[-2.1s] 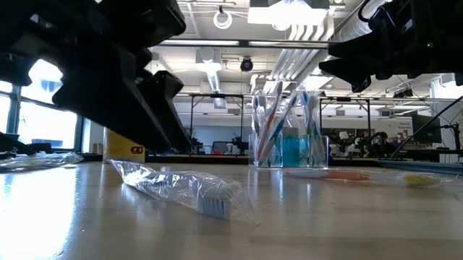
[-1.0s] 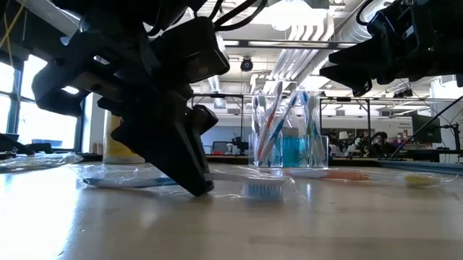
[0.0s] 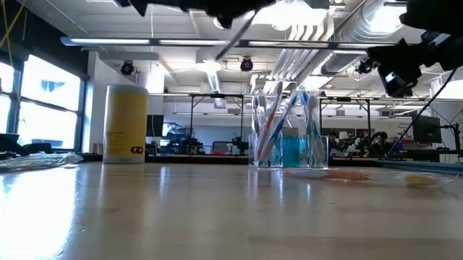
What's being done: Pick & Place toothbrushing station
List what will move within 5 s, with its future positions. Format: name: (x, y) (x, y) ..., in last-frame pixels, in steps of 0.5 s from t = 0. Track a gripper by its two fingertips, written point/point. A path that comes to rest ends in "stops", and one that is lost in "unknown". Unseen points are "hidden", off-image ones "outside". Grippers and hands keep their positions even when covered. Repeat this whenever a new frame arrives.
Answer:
wrapped blue and white toothbrush: (236, 33) (252, 61) (266, 80) (272, 89) (270, 97) (260, 113) (255, 119) (254, 119) (255, 120) (256, 121) (259, 121)
clear toothbrush holder: (289, 151) (289, 151) (289, 151) (289, 151) (289, 151) (279, 151) (274, 151) stops
robot's left gripper: outside (275, 49)/(275, 48) (271, 67)/(271, 67) (275, 81)/(275, 80) (275, 87)/(275, 86) (267, 108)/(268, 107) (260, 108)/(260, 107) (261, 107)/(261, 105) (261, 108)/(261, 105) (261, 109)/(261, 100) (262, 95)/(260, 87)
robot's right gripper: (399, 20)/(369, 51) (386, 71)/(367, 96) (381, 96)/(368, 120) (388, 79)/(370, 107) (377, 78)/(360, 104) (369, 81)/(353, 104) (371, 80)/(355, 104) (375, 79)/(358, 105) stops

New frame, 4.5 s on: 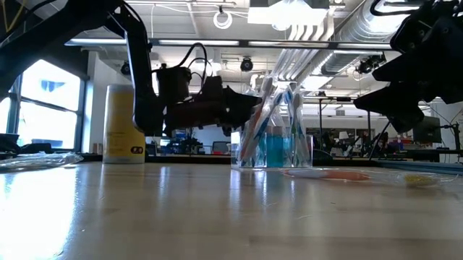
robot's left gripper: (261, 109)/(261, 100) (262, 95)/(260, 87) (260, 82)/(258, 75) (260, 58)/(258, 49) (247, 44)/(245, 36) (147, 72)/(152, 64) (72, 97)/(87, 100) (66, 110)/(81, 115) (51, 142)/(66, 147) (51, 158)/(66, 163) (54, 170)/(57, 171)
robot's right gripper: (375, 79)/(358, 105) (376, 79)/(358, 105) (376, 79)/(358, 105) (377, 85)/(359, 109) (390, 73)/(366, 99) (382, 68)/(358, 93) (348, 75)/(334, 94) (337, 78)/(325, 96) (345, 74)/(330, 96) stops

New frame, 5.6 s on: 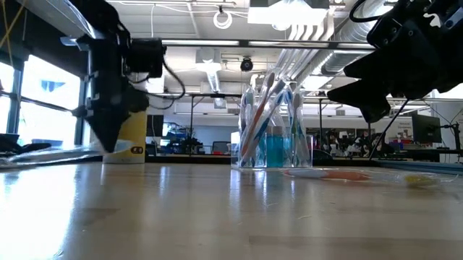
wrapped blue toothbrush: (69, 154) (153, 70) (216, 73) (263, 73) (287, 69) (288, 71) (290, 74) (293, 74) (299, 69) (305, 64) (295, 101)
robot's left gripper: (108, 151)/(108, 151) (196, 46)/(196, 46) (245, 21)/(245, 21) (284, 19)/(284, 19) (304, 17)/(304, 17) (303, 23)/(303, 23) (301, 29)/(301, 28) (299, 37)/(302, 26) (282, 76)/(289, 54) (258, 96)/(265, 64) (243, 90)/(244, 46)
robot's right gripper: (345, 75)/(330, 97) outside/(350, 34) outside outside/(294, 16) outside/(288, 22) outside/(287, 20) (294, 3)/(292, 8) (303, 12)/(300, 17) (332, 17)/(332, 19) (303, 32)/(304, 33) (287, 76)/(289, 76)

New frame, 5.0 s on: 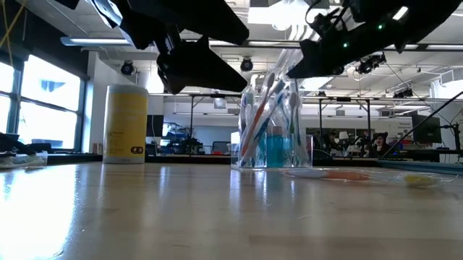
wrapped blue toothbrush: (295, 101) (295, 120) stops
wrapped green toothbrush: (17, 162) (17, 162) (17, 162) (17, 162) (17, 162) (17, 162) (17, 162) (17, 162) (18, 162) (22, 164) (53, 160)
robot's left gripper: (243, 90)/(244, 46) (233, 105)/(236, 69) (221, 118)/(224, 87) (84, 119)/(94, 126) (12, 114)/(14, 133) outside outside/(4, 168) outside outside outside/(2, 181) outside/(1, 180)
robot's right gripper: (287, 76)/(289, 76) (285, 102)/(289, 102) (293, 83)/(303, 85) (296, 59)/(300, 67) (306, 57)/(304, 73) (309, 59)/(305, 76) (305, 77)/(302, 91) (314, 62)/(301, 87) (321, 47)/(303, 76) (320, 48)/(303, 76) (324, 45)/(306, 75)

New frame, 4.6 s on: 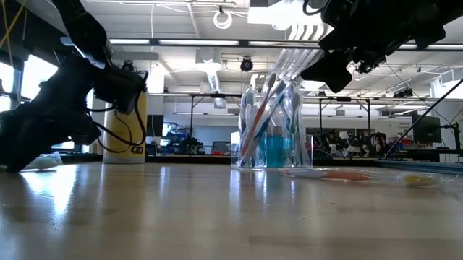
wrapped green toothbrush: (23, 164) (61, 159) (98, 154) (177, 72) (245, 35) (272, 16) (296, 25) (304, 22) (310, 27) (318, 46) (317, 69)
robot's left gripper: outside/(2, 181) (1, 179)/(2, 179) (122, 145)/(122, 145) (194, 58)/(194, 57) (257, 2)/(257, 2) outside outside outside outside (301, 7)/outside (283, 37)/(296, 16)
robot's right gripper: (320, 48)/(303, 76) (325, 45)/(306, 74) (328, 41)/(308, 72) (333, 7)/(308, 45) outside outside outside outside outside (306, 31)/(306, 31) (302, 47)/(302, 48)

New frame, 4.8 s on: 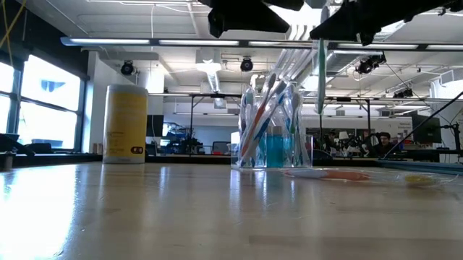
wrapped green toothbrush: (321, 61) (312, 81) (304, 104) (300, 122) (299, 122) (299, 123) hidden hidden hidden hidden (299, 123)
wrapped orange and white toothbrush: (364, 176) (364, 176) (364, 176) (364, 176) (364, 176) (364, 176) (364, 176) (364, 176) (364, 176) (353, 176) (333, 175)
robot's left gripper: (288, 28)/(301, 8) (278, 44)/(289, 23) (277, 45)/(289, 25) (275, 48)/(285, 30) (275, 48)/(285, 31) (278, 54)/(283, 49) (320, 102)/(325, 105) (339, 143)/(345, 146) (333, 177)/(337, 183) (311, 203)/(311, 203) (293, 187)/(293, 188)
robot's right gripper: (310, 36)/(310, 37) (300, 63)/(300, 63) (293, 84)/(293, 84) (291, 116)/(292, 116) (293, 111)/(301, 115) (308, 54)/(307, 69) (344, 1)/(330, 24) outside/(349, 1) outside outside/(358, 11) outside

